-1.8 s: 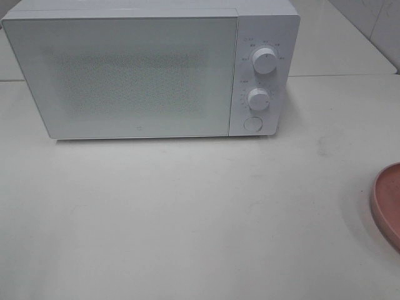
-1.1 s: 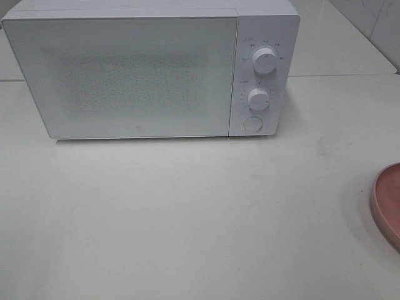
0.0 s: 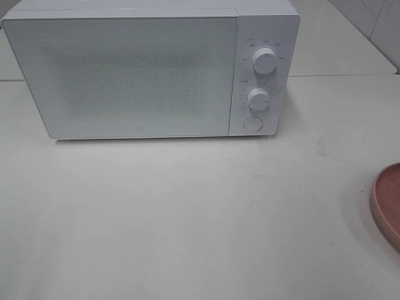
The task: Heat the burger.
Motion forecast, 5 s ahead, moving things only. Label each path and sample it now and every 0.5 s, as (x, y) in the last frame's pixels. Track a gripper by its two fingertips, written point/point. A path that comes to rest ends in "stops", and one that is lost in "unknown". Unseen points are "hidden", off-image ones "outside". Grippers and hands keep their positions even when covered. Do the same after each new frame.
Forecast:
black robot gripper: outside outside (381, 84)/(388, 85) (341, 97)/(348, 98) (302, 109)/(308, 111) (279, 125)/(285, 127) (271, 132)/(277, 134) (272, 126)/(277, 129) (284, 126)/(286, 130) (291, 128)/(292, 133) (278, 132)/(278, 137)

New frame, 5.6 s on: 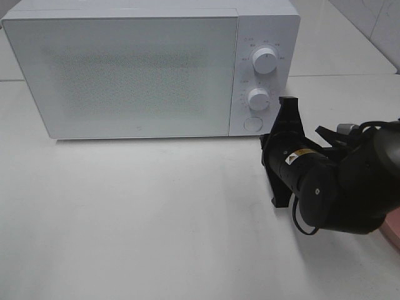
white microwave door: (127, 77) (127, 77) (126, 82) (124, 91) (119, 101) (99, 119) (80, 136) stops
black robot gripper: (262, 136)/(262, 141) (254, 127)/(255, 132) (251, 123)/(252, 128) (251, 122)/(252, 126) (251, 122)/(252, 126) (252, 122)/(253, 126) (252, 121)/(253, 126) (250, 137)/(253, 139) (250, 161)/(257, 157) (294, 180)/(312, 172) (339, 199)/(367, 186)

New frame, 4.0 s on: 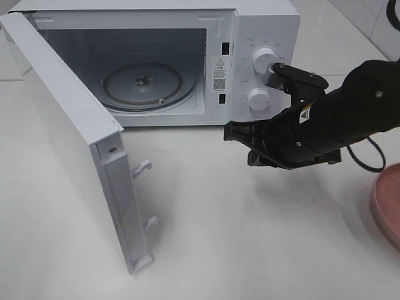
pink plate: (399, 211) (399, 211) (399, 211) (399, 211) (399, 211) (399, 211) (399, 211) (399, 209) hidden hidden (399, 172)
black robot gripper: (250, 161)/(257, 157) (294, 180)/(312, 172) (339, 199)/(367, 186) (361, 216)/(399, 200) (350, 229)/(397, 211) (346, 238)/(393, 221) (367, 237)/(391, 226) (387, 235)/(396, 227) (397, 229)/(399, 222) (399, 224)/(399, 217) (393, 217)/(395, 210)

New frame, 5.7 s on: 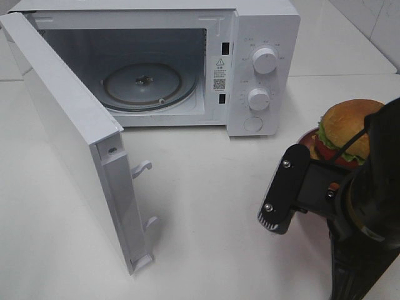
pink plate: (362, 176) (321, 182) (296, 176) (277, 165) (258, 157) (245, 151) (231, 138) (204, 124) (174, 114) (152, 101) (138, 92)
burger: (354, 141) (308, 152) (275, 152) (250, 143) (229, 139) (219, 134) (210, 121) (186, 107) (158, 96) (138, 84) (124, 74)
black robot gripper: (361, 217)/(363, 209) (341, 221)/(342, 212) (328, 210)/(328, 202) (316, 196)/(317, 188) (303, 185)/(304, 176) (293, 174)/(294, 166) (282, 157)/(284, 149) (254, 141)/(255, 133) (220, 129)/(221, 121) (194, 115)/(195, 107) (173, 106)/(174, 99)

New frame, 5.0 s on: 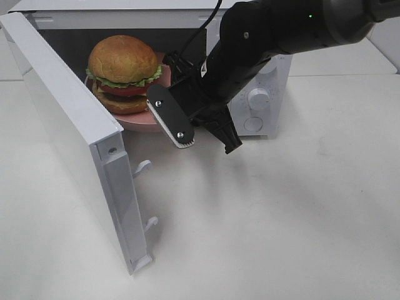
pink plate: (138, 92) (136, 80) (137, 76) (138, 75) (139, 77) stops
burger: (124, 74) (122, 67) (121, 63) stops
black robot gripper: (173, 106)/(174, 99) (163, 97)/(164, 90) (156, 96)/(158, 89) (153, 98)/(153, 88) (160, 104)/(155, 81) (166, 111)/(157, 73) (184, 124)/(171, 64) (209, 138)/(197, 66) (242, 159)/(242, 90) (277, 180)/(298, 124) outside

